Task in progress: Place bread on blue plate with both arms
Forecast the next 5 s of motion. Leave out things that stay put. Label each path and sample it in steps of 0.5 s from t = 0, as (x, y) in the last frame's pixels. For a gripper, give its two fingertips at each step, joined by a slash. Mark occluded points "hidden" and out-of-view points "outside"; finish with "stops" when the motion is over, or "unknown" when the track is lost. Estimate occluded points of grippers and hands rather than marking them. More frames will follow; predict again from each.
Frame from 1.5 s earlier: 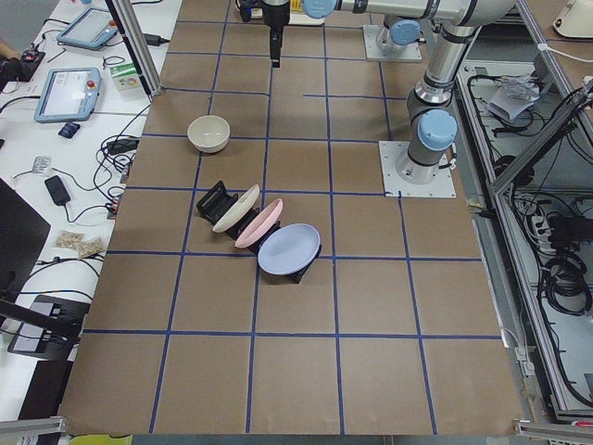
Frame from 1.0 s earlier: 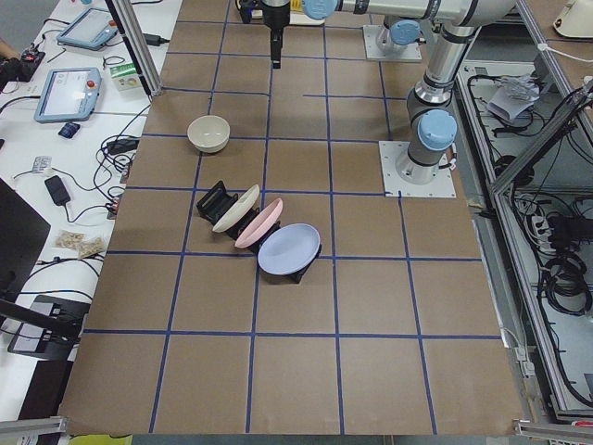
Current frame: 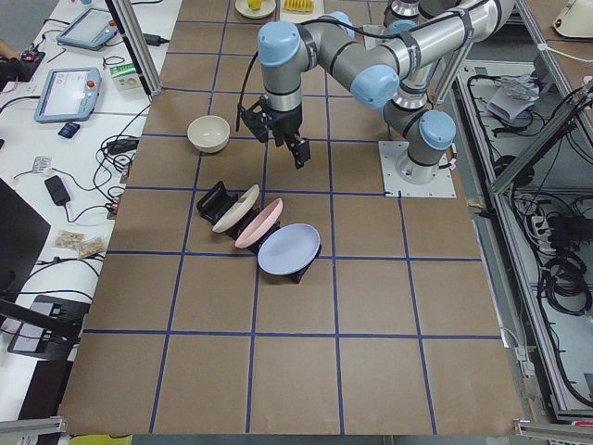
blue plate: (289, 248) (289, 248) (289, 248) (289, 248) (289, 248) (289, 248) (289, 248) (290, 248) (291, 248) (293, 246) (305, 213)
right gripper: (298, 168)/(307, 159) (309, 208)/(318, 200) (320, 249)/(329, 241) (324, 273)/(332, 264) (318, 275)/(326, 266) (312, 272)/(318, 265) (305, 269)/(311, 264) (306, 265)/(311, 260) (308, 260)/(313, 256) (311, 254)/(315, 251) (326, 224)/(330, 220)

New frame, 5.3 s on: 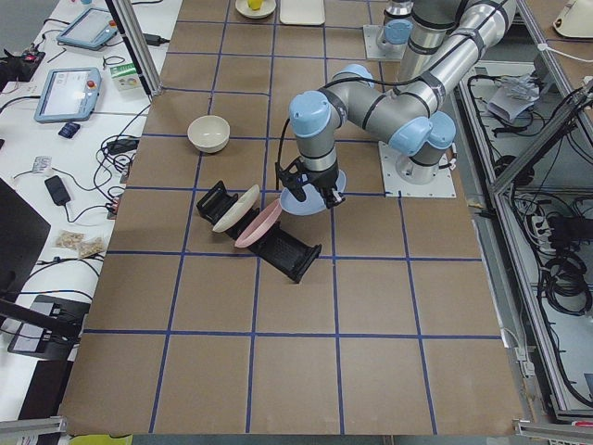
blue plate: (312, 192) (300, 139) (289, 102) (285, 99) (280, 95) (276, 93) stops
yellow ridged bread: hidden hidden hidden hidden hidden (276, 7) (272, 30) (268, 54) (273, 70) (281, 84) (281, 90)
right gripper: (335, 205)/(339, 201) (311, 162)/(315, 159) (293, 131)/(297, 128) (289, 124)/(292, 121) (285, 118)/(286, 114) (280, 111)/(281, 107) (273, 101)/(274, 97) (267, 92)/(267, 86) (270, 89)/(270, 83) (276, 90)/(276, 83) (278, 83)/(278, 78)
left gripper: outside outside outside outside outside outside outside (264, 63)/(266, 57) (269, 73)/(270, 68) (276, 87)/(277, 81) (273, 84)/(274, 78)

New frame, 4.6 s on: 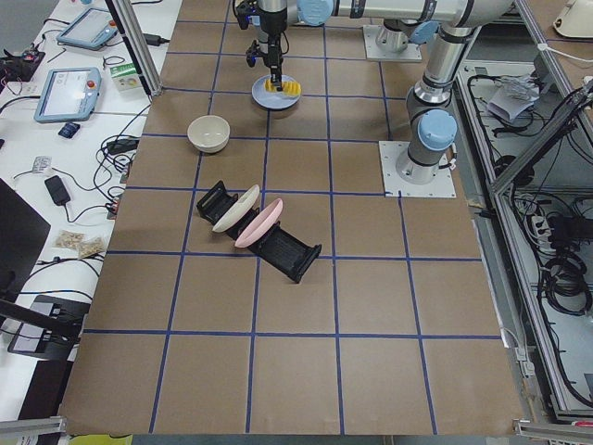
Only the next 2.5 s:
right gripper: (278, 90)/(278, 83) (278, 81)/(278, 76) (279, 73)/(279, 69) stops
left gripper: (277, 90)/(278, 84) (272, 82)/(273, 76) (267, 74)/(268, 69) (270, 68)/(271, 63) (276, 62)/(276, 58) (280, 57)/(280, 54)

